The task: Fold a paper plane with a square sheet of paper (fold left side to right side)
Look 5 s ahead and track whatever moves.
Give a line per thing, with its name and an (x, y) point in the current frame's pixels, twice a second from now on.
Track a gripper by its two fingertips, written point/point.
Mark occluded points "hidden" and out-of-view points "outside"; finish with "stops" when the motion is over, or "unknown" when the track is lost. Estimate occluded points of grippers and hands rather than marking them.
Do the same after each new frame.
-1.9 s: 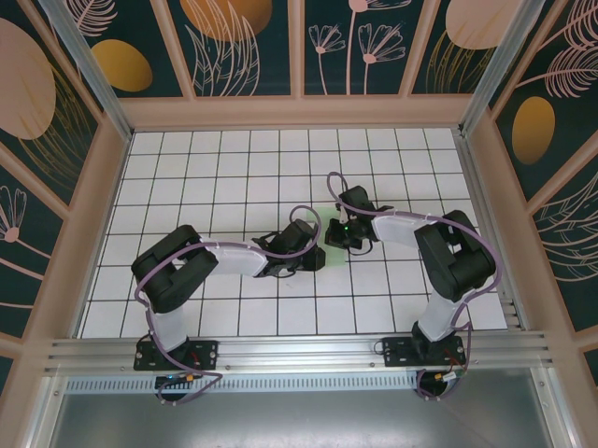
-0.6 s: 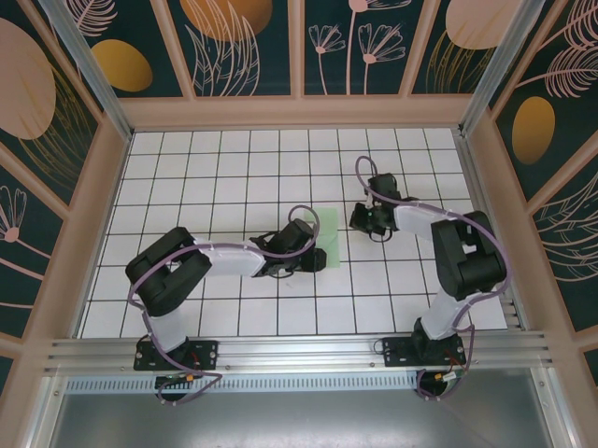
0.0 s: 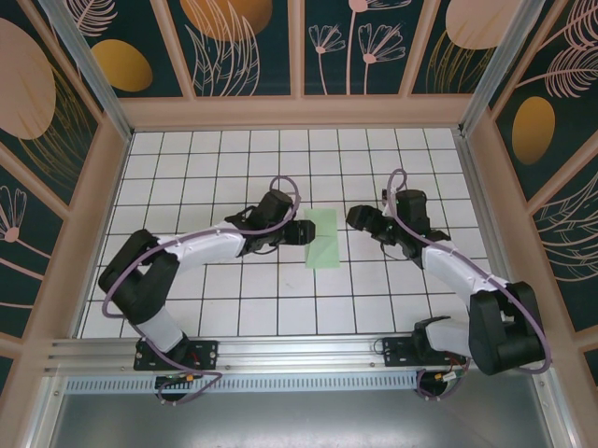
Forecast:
light green paper: (322, 238) (322, 238) (321, 237) (320, 237) (320, 236) (324, 222) (317, 194) (310, 176) (307, 175) (302, 184) (289, 204)
robot's left gripper: (294, 231)/(312, 231) (311, 237)/(314, 237) (310, 232)/(311, 232) (309, 233)/(309, 233) (306, 232)/(310, 232) (277, 217)/(305, 217) (275, 207)/(297, 207) (293, 203)/(307, 203) (299, 200)/(304, 199) (300, 204)/(301, 204) (280, 222)/(281, 222)
robot's right gripper: (348, 216)/(365, 225) (341, 220)/(359, 232) (332, 232)/(345, 241) (324, 234)/(334, 241) (322, 235)/(325, 237) (327, 224)/(328, 224) (331, 190)/(331, 190) (314, 181)/(315, 181) (315, 180)/(315, 180) (317, 186)/(318, 187) (362, 190)/(375, 199)

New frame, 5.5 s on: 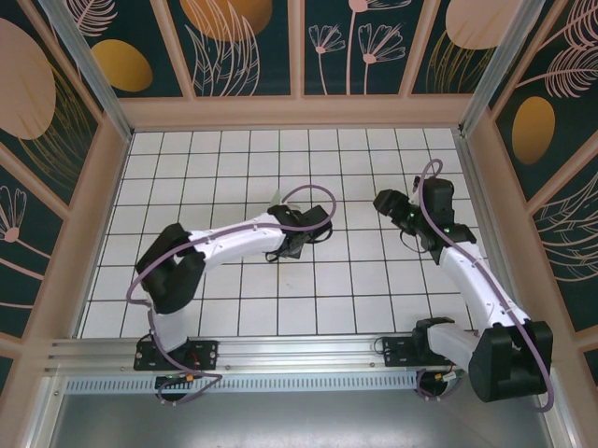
light green paper: (277, 224) (293, 235) (298, 237) stops
robot's left gripper: (274, 243)/(275, 243) (297, 249)/(309, 253) (299, 227)/(320, 229) (264, 230)/(285, 227) (267, 231)/(286, 227) (267, 235)/(286, 230) (267, 234)/(286, 229) (267, 236)/(286, 231) (271, 238)/(287, 233) (281, 233)/(295, 229) (283, 235)/(296, 232)
robot's right gripper: (378, 200)/(393, 211) (376, 205)/(390, 217) (347, 221)/(361, 231) (310, 211)/(321, 217) (308, 211)/(318, 215) (311, 213)/(317, 214) (307, 213)/(315, 214) (302, 227)/(310, 228) (308, 228)/(315, 229) stops

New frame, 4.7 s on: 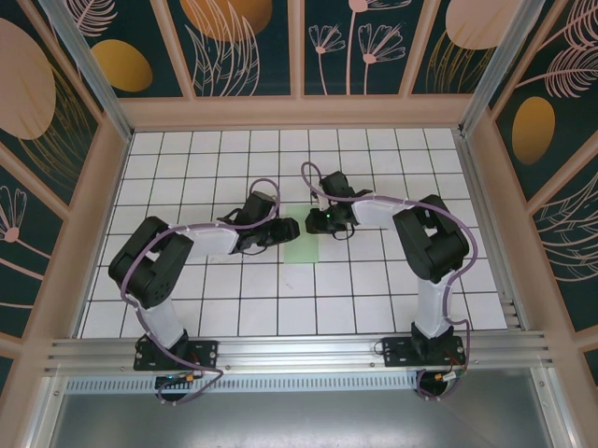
robot's left gripper: (282, 235)/(296, 231) (282, 237)/(295, 234) (282, 238)/(294, 234) (283, 241)/(296, 238) (286, 241)/(297, 238) (287, 238)/(295, 235) (291, 238)/(291, 238) stops
robot's right gripper: (309, 229)/(315, 229) (309, 229)/(315, 229) (309, 229)/(315, 229) (310, 229)/(315, 229) (309, 229)/(315, 229) (309, 229)/(315, 229) (308, 228)/(316, 228) (319, 231)/(339, 228) (295, 278)/(312, 259) (292, 267)/(307, 246) (291, 258)/(301, 245)

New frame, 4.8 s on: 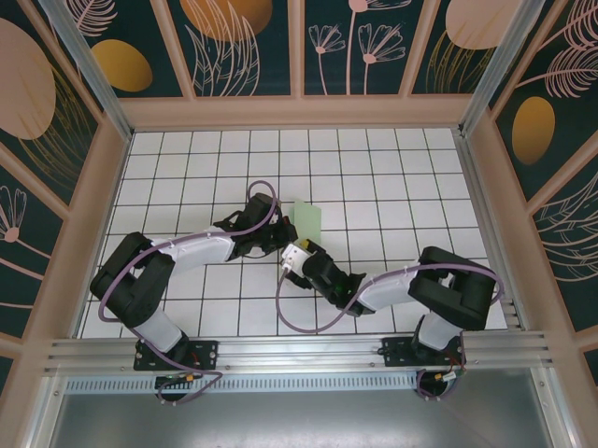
robot's left gripper: (295, 236)/(296, 236) (295, 237)/(296, 236) (291, 238)/(297, 235) (276, 224)/(288, 220) (300, 221)/(306, 220) stops
robot's right gripper: (290, 262)/(302, 245) (293, 255)/(299, 247) (296, 253)/(296, 252) (294, 257)/(295, 257) (296, 259)/(297, 258) (297, 254)/(297, 253) (305, 246)/(306, 246) (312, 243)/(312, 243) stops

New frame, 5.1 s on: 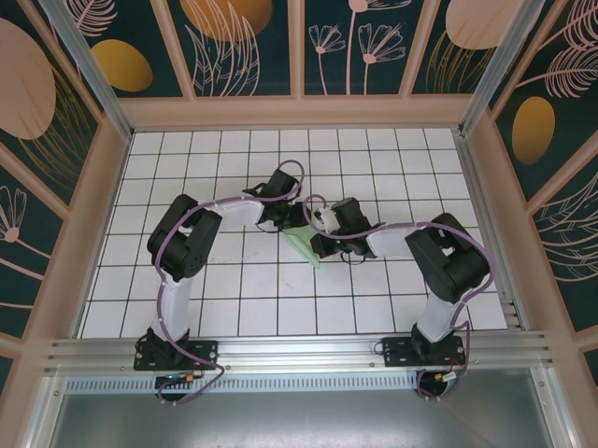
robot's left gripper: (302, 222)/(308, 221) (299, 208)/(311, 206) (286, 214)/(291, 213) (302, 228)/(307, 227) (298, 240)/(302, 238) (295, 244)/(299, 243) stops
robot's right gripper: (312, 245)/(313, 245) (311, 245)/(312, 244) (311, 244)/(312, 244) (310, 244)/(311, 244) (310, 244)/(311, 243) (310, 243)/(310, 243) (311, 230)/(316, 229) (302, 255)/(305, 254) (304, 260)/(308, 260) (307, 262)/(310, 262) (316, 272)/(317, 272)

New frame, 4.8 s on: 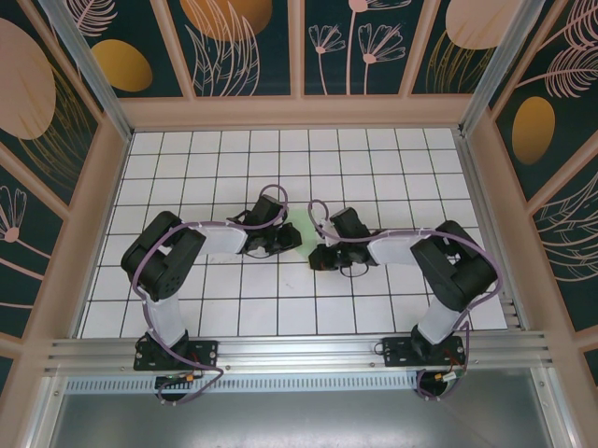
robot's left gripper: (296, 244)/(300, 243) (296, 244)/(300, 243) (296, 244)/(300, 243) (296, 244)/(300, 243) (296, 243)/(300, 242) (304, 250)/(307, 248) (306, 257)/(310, 256) (305, 257)/(308, 255) (301, 251)/(304, 250) (290, 241)/(294, 240) (284, 236)/(289, 234)

